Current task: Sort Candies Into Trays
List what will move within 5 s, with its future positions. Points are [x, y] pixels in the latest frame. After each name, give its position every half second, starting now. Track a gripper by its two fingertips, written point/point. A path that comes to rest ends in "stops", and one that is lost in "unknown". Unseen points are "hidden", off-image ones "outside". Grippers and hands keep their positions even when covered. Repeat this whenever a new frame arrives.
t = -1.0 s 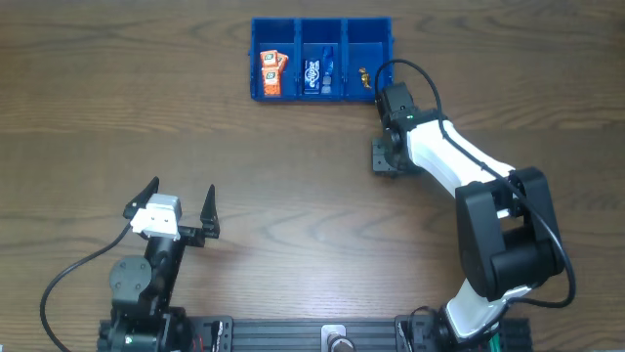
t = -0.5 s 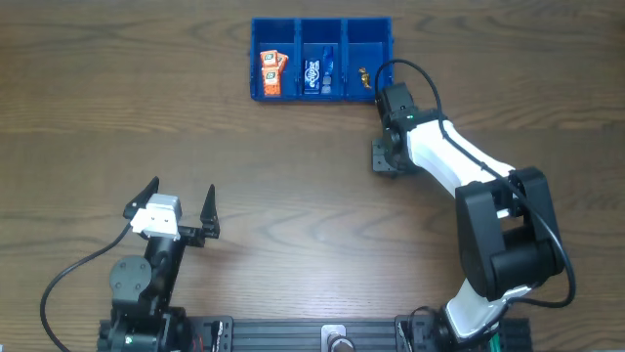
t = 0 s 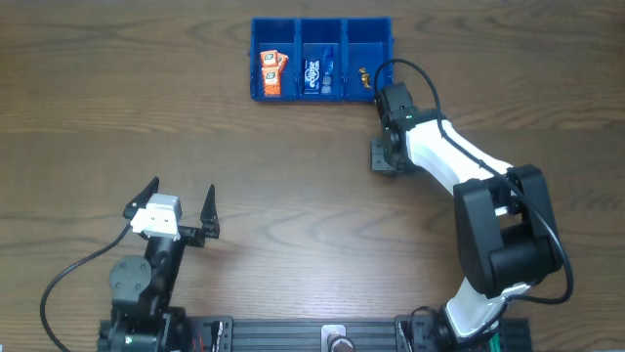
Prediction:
robot's right gripper: [389, 163]/[395, 163] [381, 110]/[388, 111] [366, 30]/[373, 30] [353, 45]/[382, 44] [395, 59]/[431, 59] [415, 151]/[444, 154] [419, 156]/[445, 161] [425, 159]/[441, 162] [425, 158]/[431, 159] [382, 29]/[388, 29] [362, 43]/[367, 43]

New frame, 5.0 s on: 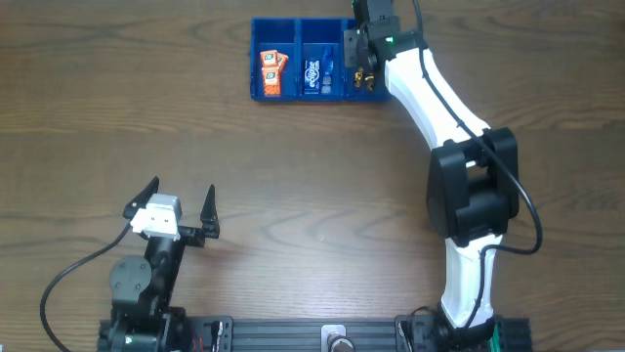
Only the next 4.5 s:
robot's right gripper: [362, 43]/[367, 43] [342, 42]/[387, 39] [401, 33]/[458, 31] [440, 141]/[496, 145] [430, 176]/[483, 174] [424, 180]/[475, 177] stops

